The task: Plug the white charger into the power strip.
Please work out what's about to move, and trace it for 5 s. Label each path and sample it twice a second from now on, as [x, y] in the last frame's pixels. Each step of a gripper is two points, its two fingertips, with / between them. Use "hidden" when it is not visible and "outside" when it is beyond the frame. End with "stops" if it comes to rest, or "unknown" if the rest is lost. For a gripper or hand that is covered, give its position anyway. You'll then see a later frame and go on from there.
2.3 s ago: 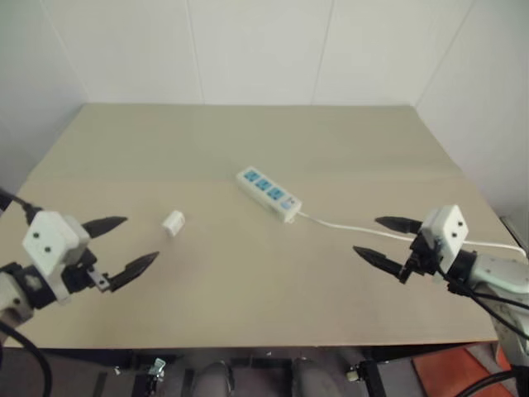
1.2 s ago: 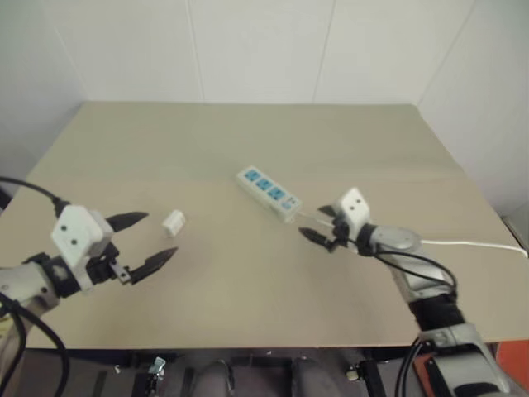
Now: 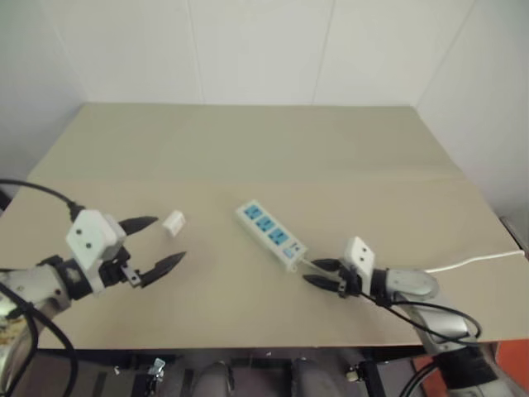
white power strip with blue sockets: [272, 235] [271, 235] [269, 236] [266, 237] [263, 238] [259, 237] [254, 249] [249, 265] [246, 270] [247, 272] [247, 274]
white charger: [174, 223] [172, 224] [171, 225] [170, 225] [170, 225] [170, 225] [168, 225] stops
left gripper: [159, 218]/[187, 251] [159, 216]/[187, 249] [159, 214]/[186, 247] [158, 213]/[185, 247] [157, 214]/[184, 248] [157, 206]/[183, 242] [162, 177]/[181, 215] [179, 156]/[172, 177] [188, 177]/[152, 169] [177, 215]/[141, 208] [178, 232]/[143, 224]
right gripper: [310, 262]/[303, 276] [307, 255]/[294, 272] [298, 244]/[276, 259] [291, 237]/[264, 253] [287, 238]/[261, 254] [283, 236]/[260, 254] [277, 239]/[264, 265] [271, 246]/[267, 280] [269, 250]/[266, 284] [271, 254]/[267, 288] [271, 256]/[266, 291]

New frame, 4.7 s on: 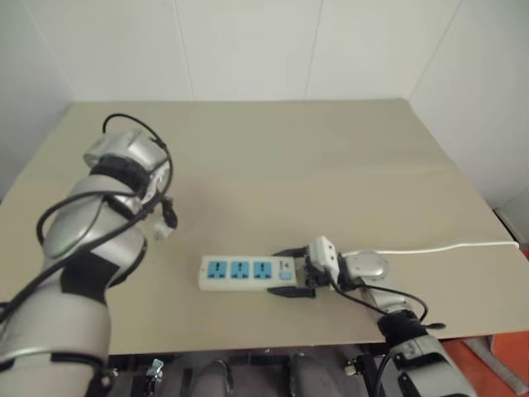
white charger: [164, 226] [164, 226] [167, 224] [182, 194] [228, 131] [259, 216] [264, 246] [264, 264] [266, 267] stops
left gripper: [175, 228]/[141, 222] [180, 234]/[145, 225] [178, 227]/[156, 220] [190, 190]/[177, 187] [225, 113]/[242, 122] [265, 200]/[273, 217] [269, 230]/[276, 249] [270, 250]/[275, 268] [271, 252]/[276, 271] stops

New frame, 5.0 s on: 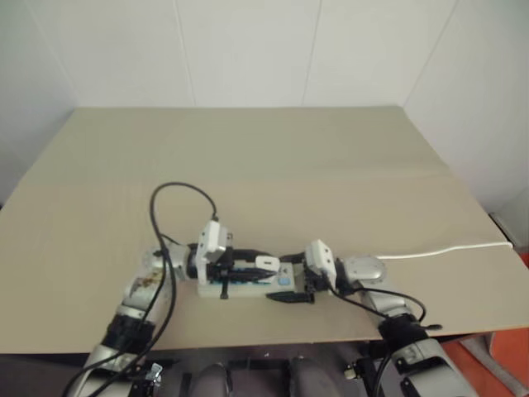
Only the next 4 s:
white charger: [267, 269] [266, 270] [265, 273] [263, 275] [260, 276] [257, 278] [259, 278] [263, 278] [267, 276]
left gripper: [273, 256]/[278, 273] [272, 258]/[277, 276] [271, 260]/[275, 278] [268, 262]/[273, 281] [265, 264]/[270, 282] [263, 265]/[268, 284] [247, 259]/[249, 290] [210, 246]/[212, 283] [167, 240]/[174, 276]
right gripper: [271, 261]/[265, 294] [271, 261]/[265, 296] [270, 261]/[265, 296] [270, 261]/[264, 296] [269, 262]/[264, 297] [268, 263]/[263, 298] [270, 264]/[264, 299] [292, 261]/[288, 299] [348, 250]/[340, 286]

